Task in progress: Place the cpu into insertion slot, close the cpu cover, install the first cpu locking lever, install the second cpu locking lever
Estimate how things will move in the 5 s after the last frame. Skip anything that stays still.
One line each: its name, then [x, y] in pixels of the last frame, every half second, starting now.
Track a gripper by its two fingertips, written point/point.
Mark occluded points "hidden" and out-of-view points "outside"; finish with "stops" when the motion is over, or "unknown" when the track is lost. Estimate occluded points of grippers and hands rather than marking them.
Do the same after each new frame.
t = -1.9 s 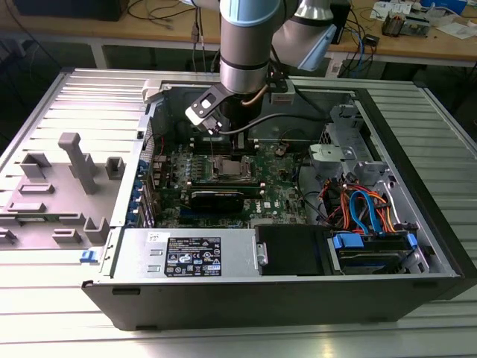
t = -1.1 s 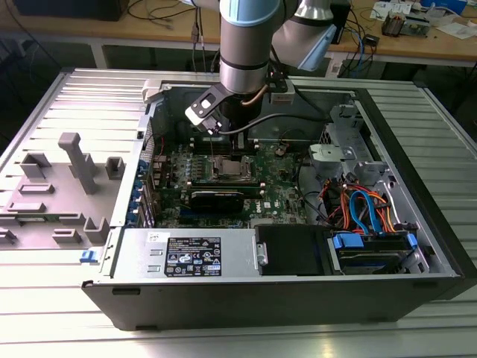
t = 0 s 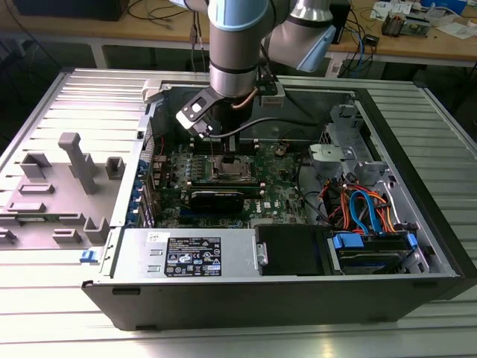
metal CPU locking lever: [220, 166] [220, 166] [220, 166] [220, 166] [222, 168] [226, 171] stops

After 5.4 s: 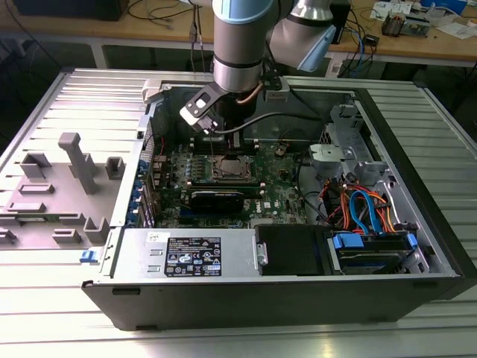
gripper: [231, 158]/[231, 158] [231, 157]/[231, 157] [231, 156]/[231, 155] [231, 153]/[231, 153] [232, 151]/[231, 151] [232, 149]/[232, 148] [232, 147]/[232, 147] stops

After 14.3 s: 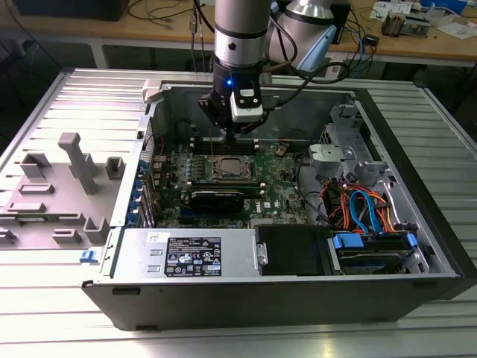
gripper: [230, 144]/[230, 144] [229, 144]/[229, 144] [229, 145]/[229, 145] [232, 146]/[232, 146] [233, 146]/[232, 146] [232, 146]/[232, 146] [228, 147]/[228, 147] [221, 146]/[221, 146] stops

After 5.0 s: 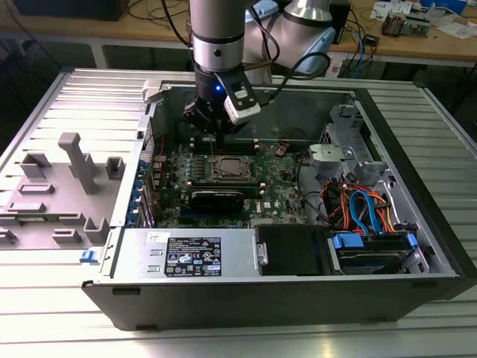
gripper: [220, 146]/[220, 146] [220, 146]/[219, 146] [220, 146]/[219, 146] [220, 146]/[219, 146] [219, 146]/[219, 146] [216, 146]/[216, 146] [215, 146]/[215, 146] [215, 146]/[215, 146] [214, 146]/[214, 146] [209, 146]/[209, 146] [205, 145]/[205, 145]

